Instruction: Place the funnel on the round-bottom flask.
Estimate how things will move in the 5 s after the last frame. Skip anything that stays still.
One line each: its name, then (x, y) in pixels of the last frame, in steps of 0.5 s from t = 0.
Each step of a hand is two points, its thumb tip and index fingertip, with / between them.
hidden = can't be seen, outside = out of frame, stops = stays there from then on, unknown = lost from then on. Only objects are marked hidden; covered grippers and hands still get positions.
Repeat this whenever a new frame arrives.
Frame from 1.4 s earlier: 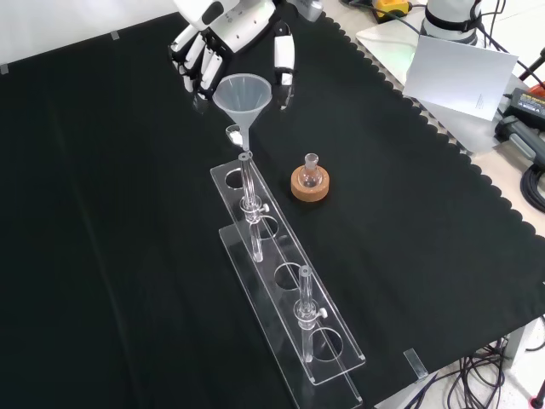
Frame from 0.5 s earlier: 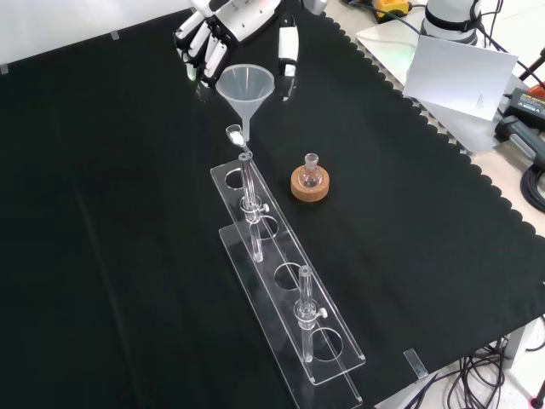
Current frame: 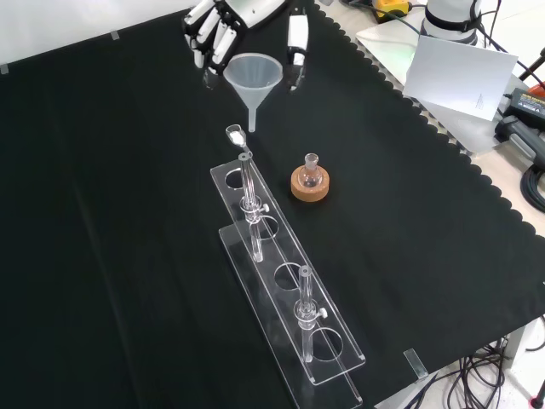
translucent plastic funnel: (253, 80) (258, 76) (262, 72) (272, 72) (284, 83) (299, 91) (306, 100) (310, 109) (313, 117) (310, 120) (308, 123)
white five-fingered robot hand: (292, 89)/(209, 87) (295, 86)/(216, 81) (298, 84)/(222, 74) (305, 84)/(233, 72) (316, 97)/(247, 84) (329, 107)/(263, 90) (335, 116)/(271, 98) (339, 126)/(277, 107) (342, 134)/(281, 115) (338, 137)/(279, 118) (335, 140)/(276, 120)

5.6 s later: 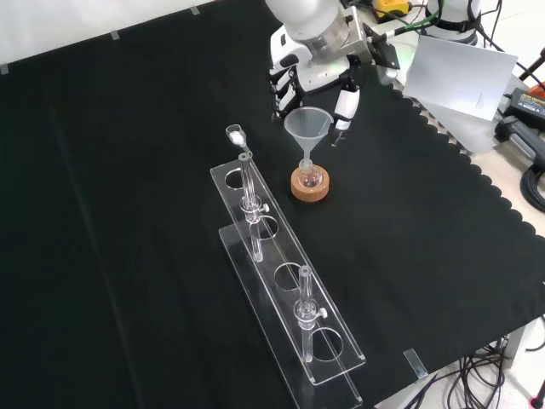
translucent plastic funnel: (307, 130) (311, 130) (314, 134) (315, 137) (312, 139) stops
white five-fingered robot hand: (335, 145)/(277, 124) (337, 145)/(280, 124) (341, 148)/(284, 128) (341, 152)/(286, 133) (337, 155)/(283, 134) (335, 157)/(280, 136) (335, 158)/(280, 138) (338, 160)/(282, 140) (339, 161)/(282, 140) (334, 158)/(277, 136) (337, 158)/(275, 133)

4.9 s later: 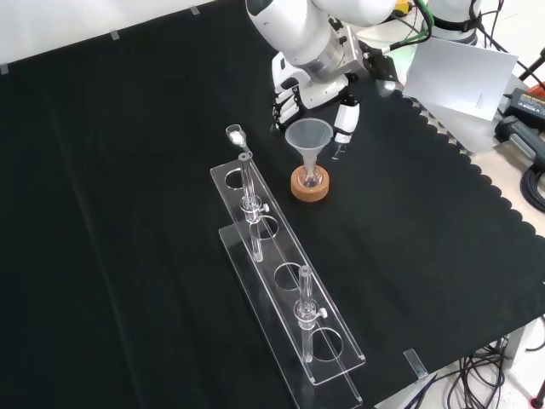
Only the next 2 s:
white five-fingered robot hand: (336, 158)/(275, 134) (341, 157)/(274, 129) (346, 157)/(272, 124) (346, 142)/(268, 111) (347, 133)/(266, 102)

